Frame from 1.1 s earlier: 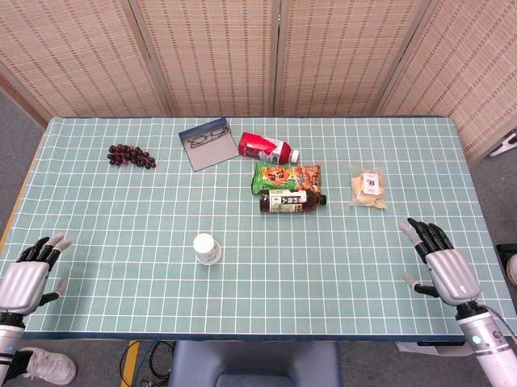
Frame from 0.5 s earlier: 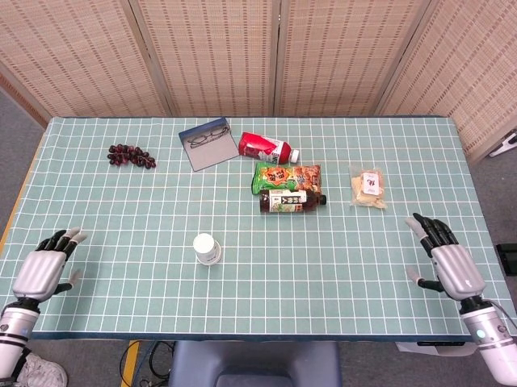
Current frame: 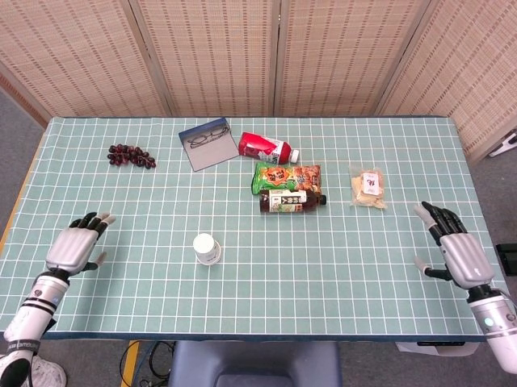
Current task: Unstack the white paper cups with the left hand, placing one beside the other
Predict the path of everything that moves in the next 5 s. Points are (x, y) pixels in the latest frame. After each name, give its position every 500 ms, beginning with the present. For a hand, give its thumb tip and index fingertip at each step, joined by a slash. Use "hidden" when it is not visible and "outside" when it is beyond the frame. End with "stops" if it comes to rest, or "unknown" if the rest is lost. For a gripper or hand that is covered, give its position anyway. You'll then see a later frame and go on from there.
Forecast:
left robot hand: (105, 253)/(114, 218) (134, 250)/(150, 215) (159, 251)/(177, 217) (176, 251)/(192, 220) (187, 249)/(200, 222) (194, 248)/(208, 227) (197, 248)/(212, 228) (198, 247)/(211, 232) (198, 246)/(211, 232) (200, 245)/(213, 231) (200, 242)/(213, 228)
right robot hand: (417, 260)/(416, 207) (422, 254)/(425, 202) (424, 253)/(427, 202) (427, 253)/(429, 201) (429, 253)/(431, 201) stops

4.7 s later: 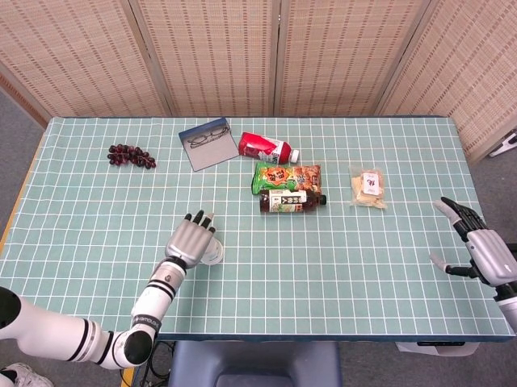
white paper cup: (210, 247) (208, 243) (207, 238) (197, 235) (183, 234) (167, 236) (159, 240) (159, 245) (161, 248) stops
left robot hand: (201, 244)/(214, 231) (198, 240)/(212, 227) (198, 235)/(212, 223) (188, 233)/(202, 219) (173, 235)/(186, 217) (154, 242)/(164, 219) (146, 248)/(153, 222) (145, 252)/(152, 227) (149, 255)/(156, 229) (152, 256)/(160, 227) (137, 253)/(146, 218)
right robot hand: (431, 256)/(435, 202) (430, 255)/(434, 201) (430, 253)/(433, 201) (430, 253)/(433, 201) (430, 254)/(432, 201) (428, 255)/(429, 204) (424, 256)/(426, 205) stops

